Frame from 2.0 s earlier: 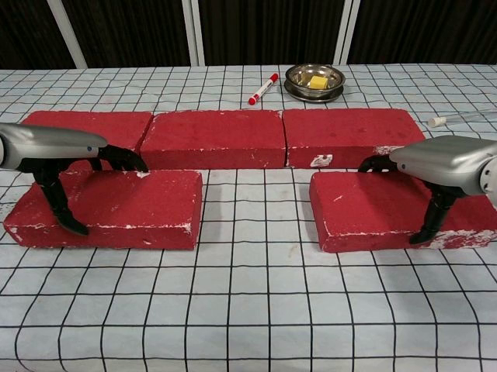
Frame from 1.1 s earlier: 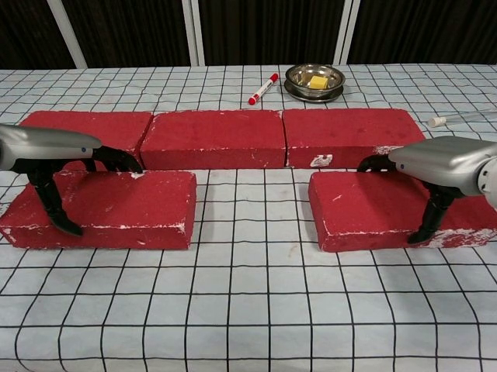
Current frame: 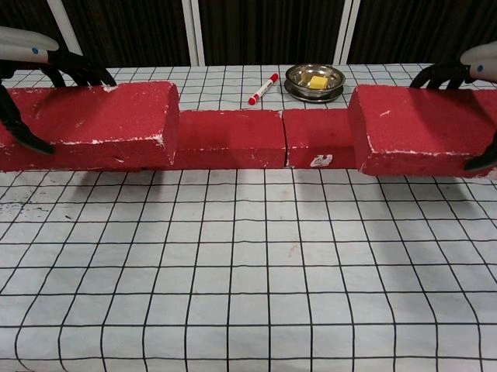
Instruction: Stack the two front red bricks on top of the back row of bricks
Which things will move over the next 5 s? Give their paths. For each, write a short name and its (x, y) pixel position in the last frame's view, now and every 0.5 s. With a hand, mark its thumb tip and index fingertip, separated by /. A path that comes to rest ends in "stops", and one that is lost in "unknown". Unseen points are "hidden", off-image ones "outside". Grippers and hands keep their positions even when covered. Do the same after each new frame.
red brick with chipped edges: (75, 126) (85, 88) (106, 90) (114, 105) (120, 110) (135, 115) (141, 116) (141, 115) (144, 115) stops
red brick with large white scuff: (454, 131) (398, 95) (336, 94) (312, 108) (305, 110) (306, 109) (304, 109) (304, 112) (303, 112) (301, 111) (299, 111)
left robot hand: (52, 151)/(114, 86) (68, 107)/(119, 55) (94, 107)/(136, 60) (101, 120)/(144, 75) (108, 125)/(150, 81) (123, 129)/(164, 86) (129, 129)/(170, 87) (130, 128)/(170, 86) (131, 127)/(172, 86) stops
right robot hand: (466, 167)/(411, 88) (402, 119)/(362, 60) (338, 112)/(303, 65) (313, 124)/(280, 79) (306, 126)/(274, 82) (307, 125)/(275, 81) (304, 126)/(274, 81) (304, 129)/(273, 84) (303, 129)/(273, 83) (301, 128)/(270, 81) (299, 128)/(268, 82)

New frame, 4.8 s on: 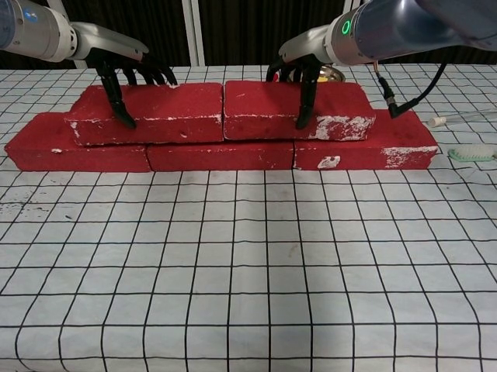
red brick with chipped edges: (146, 114) (147, 114) (149, 115) (149, 117) (150, 118) (151, 117) (153, 118) stops
red brick with large white scuff: (298, 111) (299, 111) (300, 112) (301, 113) (302, 112) (303, 111) (306, 110) (308, 113) stops
left robot hand: (134, 127)/(175, 85) (136, 127)/(176, 86) (137, 128)/(178, 87) (139, 130)/(179, 89) (140, 130)/(181, 89) (141, 130)/(183, 88) (143, 132)/(185, 89) stops
right robot hand: (298, 128)/(268, 81) (299, 128)/(269, 82) (300, 130)/(270, 84) (301, 131)/(271, 84) (301, 130)/(271, 83) (302, 128)/(272, 82) (304, 128)/(273, 83) (306, 132)/(276, 86) (306, 134)/(277, 88) stops

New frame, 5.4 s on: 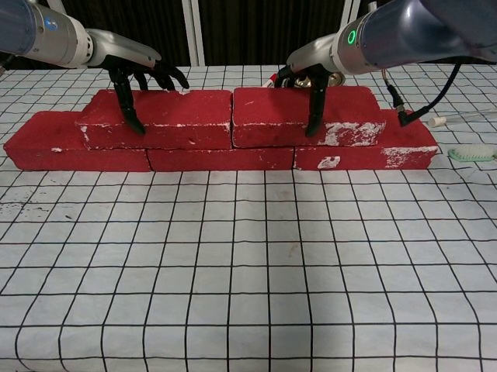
left robot hand: (144, 133)/(188, 88) (145, 133)/(188, 88) (144, 131)/(187, 85) (143, 131)/(186, 85) (144, 130)/(187, 85) (144, 129)/(187, 82) (139, 121)/(181, 78) (110, 107)/(152, 66) (27, 109)/(87, 55) (5, 142)/(63, 92) (17, 163)/(75, 110)
right robot hand: (308, 136)/(276, 88) (308, 136)/(277, 88) (308, 135)/(277, 86) (308, 134)/(278, 85) (308, 133)/(277, 84) (307, 132)/(275, 81) (307, 126)/(275, 73) (322, 106)/(298, 53) (393, 58)/(394, 24) (455, 51)/(460, 16) outside

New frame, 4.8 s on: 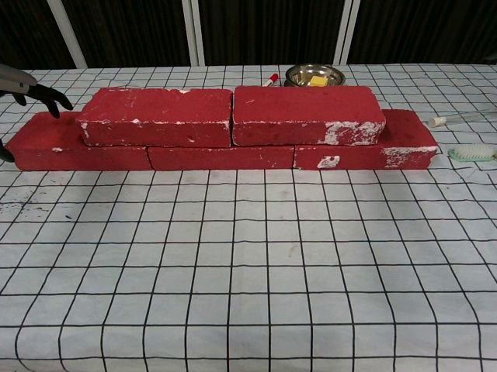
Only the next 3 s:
left robot hand: (13, 160)/(71, 109) (23, 167)/(80, 112) (29, 170)/(83, 113) (25, 167)/(81, 112) (0, 155)/(62, 102) outside outside

